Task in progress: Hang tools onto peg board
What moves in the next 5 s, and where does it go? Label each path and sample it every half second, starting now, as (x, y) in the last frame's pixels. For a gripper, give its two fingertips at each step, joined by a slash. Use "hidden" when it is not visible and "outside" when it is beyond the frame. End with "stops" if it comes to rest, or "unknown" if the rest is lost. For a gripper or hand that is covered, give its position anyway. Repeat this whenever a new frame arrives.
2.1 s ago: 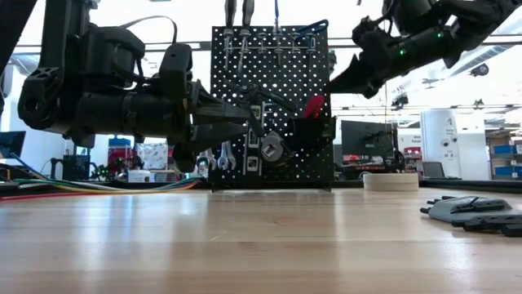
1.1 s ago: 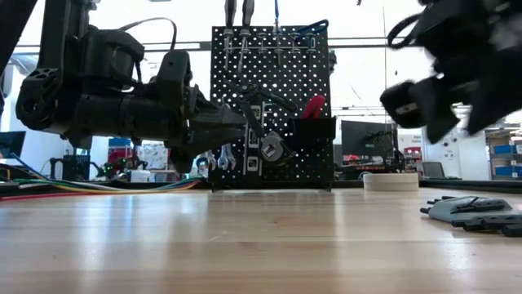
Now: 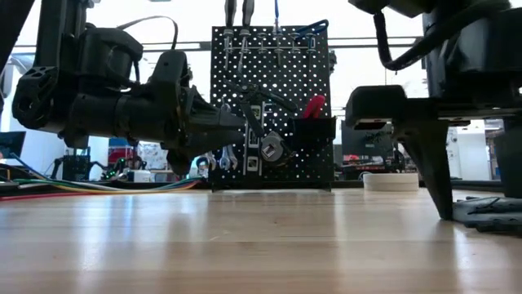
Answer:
gray and black hex key set: (492, 215) (479, 211) (442, 194) (409, 186) (409, 187) (409, 188) (383, 144) (345, 81) (333, 81) (328, 91) (323, 91)
red-handled tool: (309, 118) (315, 118) (322, 118) (322, 118) (322, 118) (322, 118) (322, 118) (322, 118) (322, 118) (319, 118) (311, 118)
robot's right gripper: outside/(463, 235) (511, 223)/(509, 223) (453, 140)/(453, 140) (378, 71)/(378, 71) (408, 133)/(400, 140) (425, 196)/(413, 200) (391, 164)/(389, 165) (341, 81)/(343, 83) (317, 106)/(318, 108) (339, 109)/(341, 110) (321, 103)/(323, 104)

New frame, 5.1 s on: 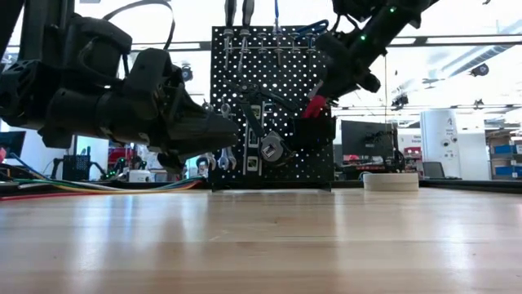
gray and black hex key set: (322, 91) (317, 97) (321, 113) hidden hidden hidden hidden hidden hidden hidden hidden
robot's left gripper: (235, 139)/(235, 130) (239, 135)/(239, 125) (238, 136)/(238, 126) (229, 129)/(229, 118) (183, 83)/(179, 74) (162, 37)/(162, 37) (157, 55)/(157, 55) (155, 77)/(155, 77) (153, 90)/(153, 90) (128, 71)/(128, 71) (123, 69)/(123, 69)
robot's right gripper: (320, 103)/(322, 104) (318, 102)/(319, 103) (313, 120)/(317, 121) (310, 89)/(320, 95) (349, 38)/(351, 43) outside (405, 25)/(405, 25) (413, 39)/(413, 39) (410, 61)/(410, 61) (409, 70)/(409, 70) (411, 63)/(411, 63)

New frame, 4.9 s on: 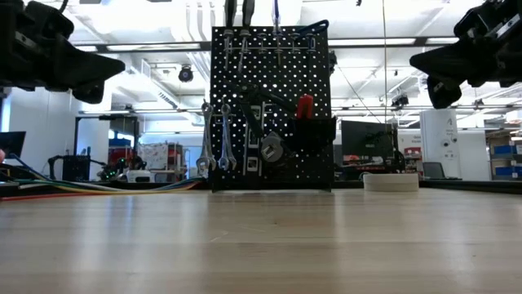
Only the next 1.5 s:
robot's left gripper: (123, 69)/(123, 69) (124, 79)/(124, 79) (126, 89)/(126, 89) (126, 93)/(126, 93)

